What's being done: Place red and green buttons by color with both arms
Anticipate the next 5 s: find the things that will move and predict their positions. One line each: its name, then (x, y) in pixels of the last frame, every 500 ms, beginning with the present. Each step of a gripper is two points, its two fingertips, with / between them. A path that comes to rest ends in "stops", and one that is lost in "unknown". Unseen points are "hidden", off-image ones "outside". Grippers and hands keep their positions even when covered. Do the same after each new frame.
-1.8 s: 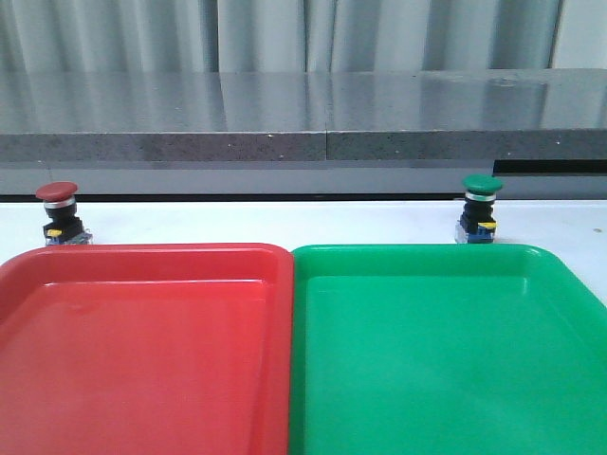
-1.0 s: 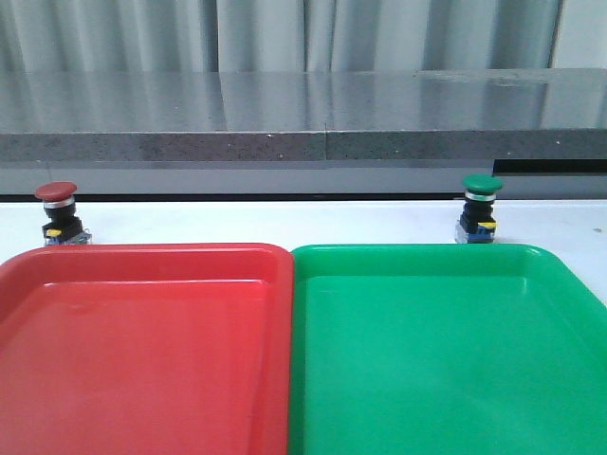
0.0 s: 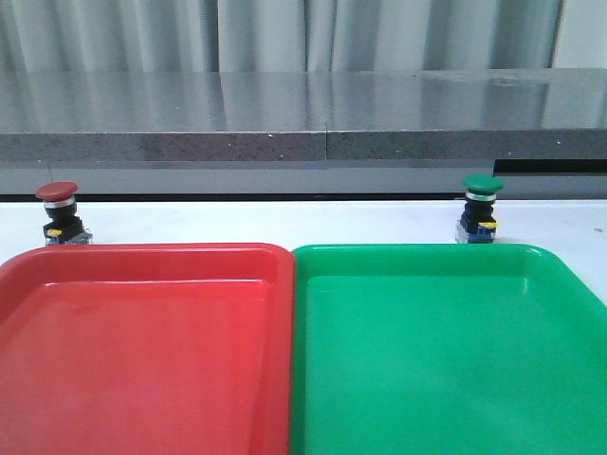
red push button: (63, 215) (63, 215) (63, 215) (63, 215) (63, 207) (65, 186) (78, 189) (92, 272) (110, 314) (120, 339) (120, 339)
robot's left gripper: outside outside/(26, 111) (52, 179)/(114, 175) (76, 220)/(131, 218) (91, 236)/(125, 234) (100, 209)/(128, 206) (127, 182)/(161, 179) (144, 289)/(185, 288) (155, 353)/(196, 356) (139, 361)/(213, 368) (123, 194)/(171, 187)

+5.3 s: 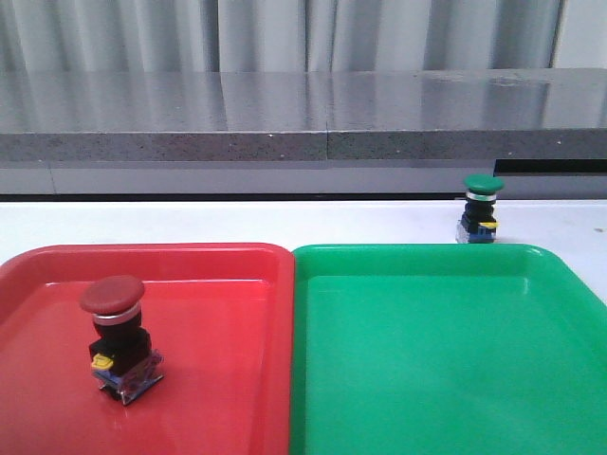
robot's left gripper: (41, 48)/(43, 48) outside outside outside outside stops
robot's right gripper: outside outside outside outside outside outside outside outside outside (520, 122)/(589, 125) (456, 175)/(513, 179)

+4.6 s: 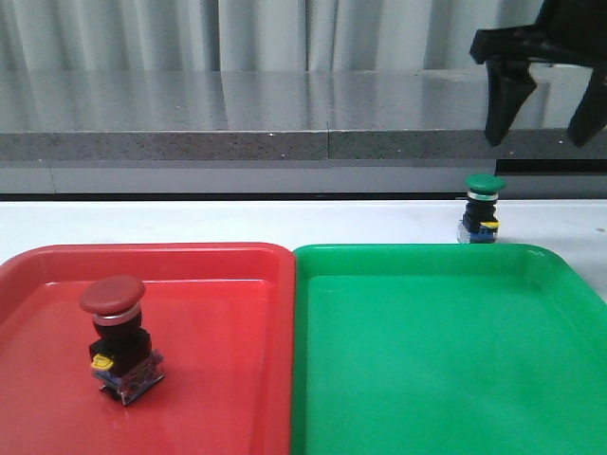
green push button: (480, 209) (482, 209) (484, 201) (485, 120) (437, 171) (426, 232) (425, 287) (425, 320) stops
robot's right gripper: (500, 140)/(566, 143) (454, 185)/(510, 189) (464, 195)/(497, 196) (467, 99)/(504, 102) (408, 131)/(452, 136) (399, 275)/(447, 277) (395, 301)/(448, 303) (426, 180)/(495, 191) outside outside outside

